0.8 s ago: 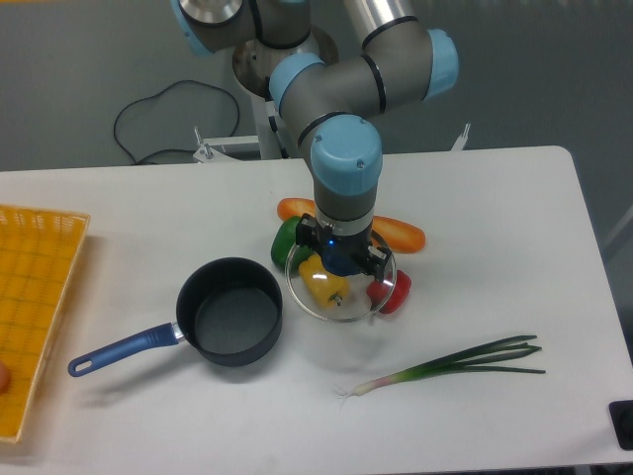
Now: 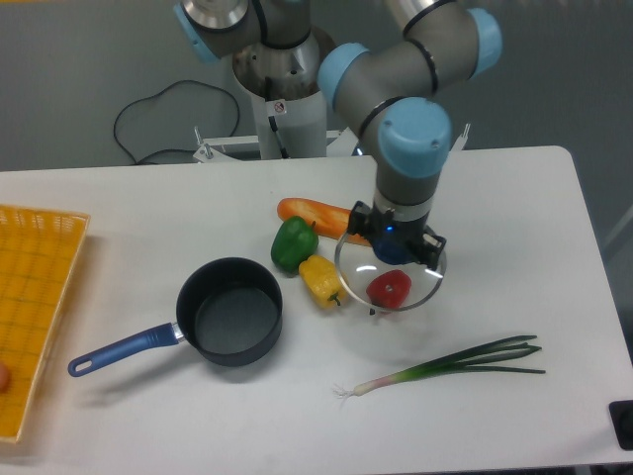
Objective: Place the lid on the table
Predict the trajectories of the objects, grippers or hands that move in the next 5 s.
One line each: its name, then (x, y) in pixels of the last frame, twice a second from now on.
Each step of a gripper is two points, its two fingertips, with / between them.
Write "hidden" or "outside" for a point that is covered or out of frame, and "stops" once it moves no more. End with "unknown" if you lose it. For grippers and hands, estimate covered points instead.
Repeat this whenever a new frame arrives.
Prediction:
glass lid with blue knob: (391, 266) (420, 257) (450, 248) (484, 244) (513, 248) (527, 252) (527, 256) (525, 259) (522, 261) stops
gripper: (403, 264)/(377, 251) (440, 252)/(413, 239) (463, 248)/(437, 235) (498, 242)/(473, 229) (528, 251)/(504, 238) (544, 253)/(519, 240) (542, 257)/(518, 243) (541, 260)/(517, 247) (536, 262)/(512, 248) stops

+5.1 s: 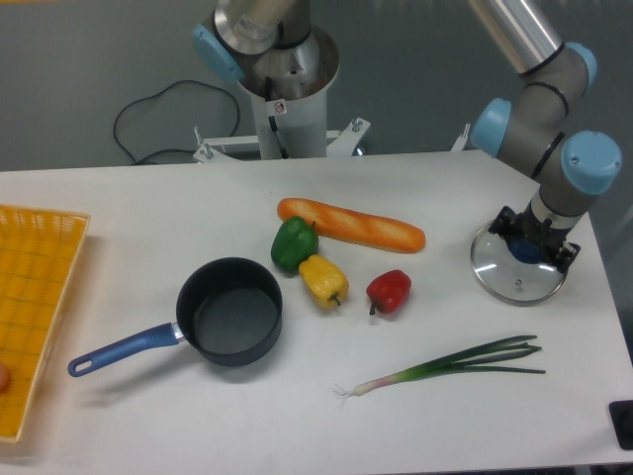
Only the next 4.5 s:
gripper: (533, 263)/(510, 249) (533, 263)/(509, 250) (534, 264)/(508, 249) (537, 265)/(506, 247) (540, 265)/(506, 246) (541, 264)/(507, 245) (546, 264)/(507, 242) (553, 262)/(507, 237) (550, 255)/(503, 232) (566, 250)/(515, 227)

